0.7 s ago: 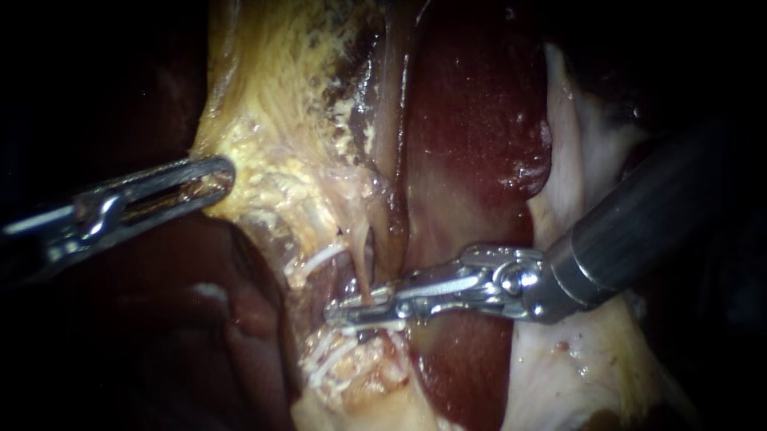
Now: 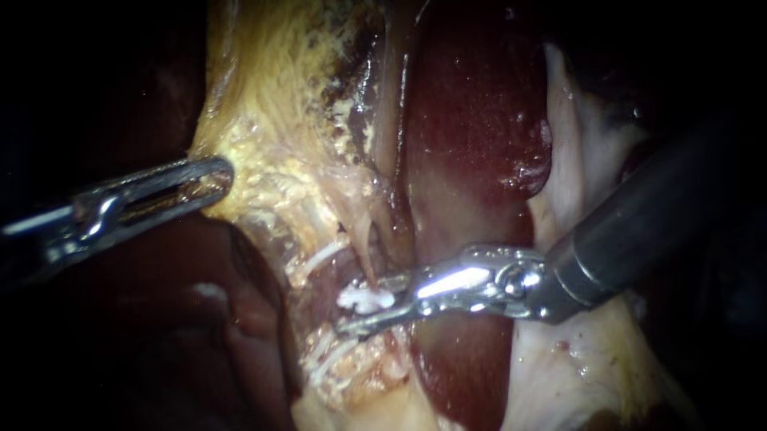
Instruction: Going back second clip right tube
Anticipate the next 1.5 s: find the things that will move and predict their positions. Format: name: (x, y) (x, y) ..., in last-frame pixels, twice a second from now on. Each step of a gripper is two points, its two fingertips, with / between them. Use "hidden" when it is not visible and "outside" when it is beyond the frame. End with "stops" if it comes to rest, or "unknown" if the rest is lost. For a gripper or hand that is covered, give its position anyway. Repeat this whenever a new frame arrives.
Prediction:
right gripper: (345, 291)/(336, 330) (356, 278)/(349, 328) (366, 268)/(362, 328) (418, 229)/(427, 300)

